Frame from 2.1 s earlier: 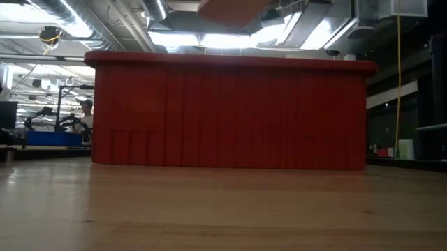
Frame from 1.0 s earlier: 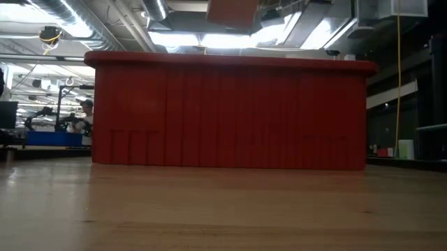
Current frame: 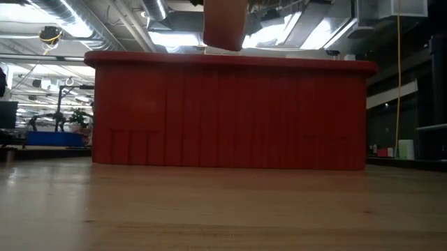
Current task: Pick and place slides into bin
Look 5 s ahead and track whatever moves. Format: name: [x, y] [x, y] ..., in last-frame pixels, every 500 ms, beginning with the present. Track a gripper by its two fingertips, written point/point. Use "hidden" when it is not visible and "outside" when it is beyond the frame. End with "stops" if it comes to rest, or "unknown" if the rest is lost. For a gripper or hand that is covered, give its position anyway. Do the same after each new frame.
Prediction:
pink slide sandal: [225, 19] [221, 42] [219, 56] hidden hidden hidden hidden hidden hidden hidden hidden
left gripper: [216, 19]/[225, 17] [209, 43]/[218, 40] [204, 66]/[213, 63] [201, 90]/[211, 87] [199, 113]/[208, 112] [198, 119]/[208, 117] [196, 120]/[210, 119] [190, 122]/[208, 120] [184, 123]/[206, 122] [183, 113]/[205, 112] [182, 72]/[203, 68]

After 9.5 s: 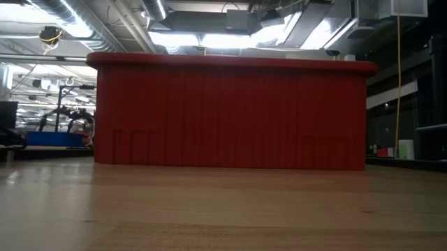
pink slide sandal: hidden hidden hidden hidden hidden hidden [47, 54] [161, 17] [221, 0] [236, 2] [230, 7]

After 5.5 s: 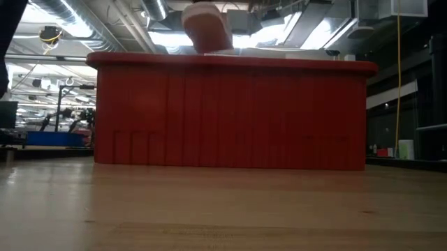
pink slide sandal: [208, 29] [207, 53] [201, 66] [199, 75] [188, 58] [175, 63] hidden hidden hidden hidden hidden
left gripper: [203, 22]/[211, 22] [200, 45]/[207, 45] [195, 58]/[203, 58] [195, 67]/[203, 66] [184, 50]/[192, 49] [175, 55]/[182, 54] [170, 78]/[177, 77] [170, 101]/[178, 100] [174, 112]/[183, 111] [173, 113]/[186, 112] [172, 114]/[190, 113]

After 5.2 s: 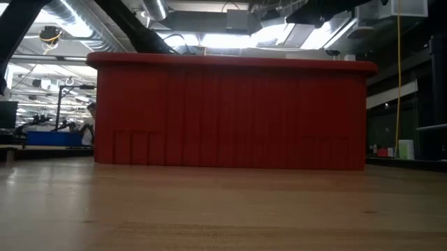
left gripper: [171, 115]/[191, 114] [173, 74]/[193, 75] [175, 32]/[195, 36] outside outside outside outside [126, 23]/[96, 52] [120, 22]/[94, 53] [118, 24]/[93, 55] [120, 30]/[95, 60]
right gripper: [285, 19]/[288, 22] [285, 15]/[301, 25] [284, 11]/[314, 28] outside outside outside outside outside outside outside outside

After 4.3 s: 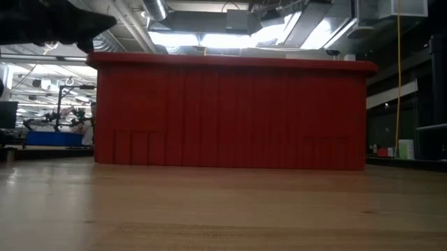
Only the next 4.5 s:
left gripper: [117, 21]/[92, 54] [119, 27]/[94, 58] [122, 34]/[97, 62] [124, 39]/[98, 66] stops
right gripper: outside outside outside outside outside [373, 7]/[393, 32] [371, 31]/[383, 51] [366, 54]/[371, 70] stops

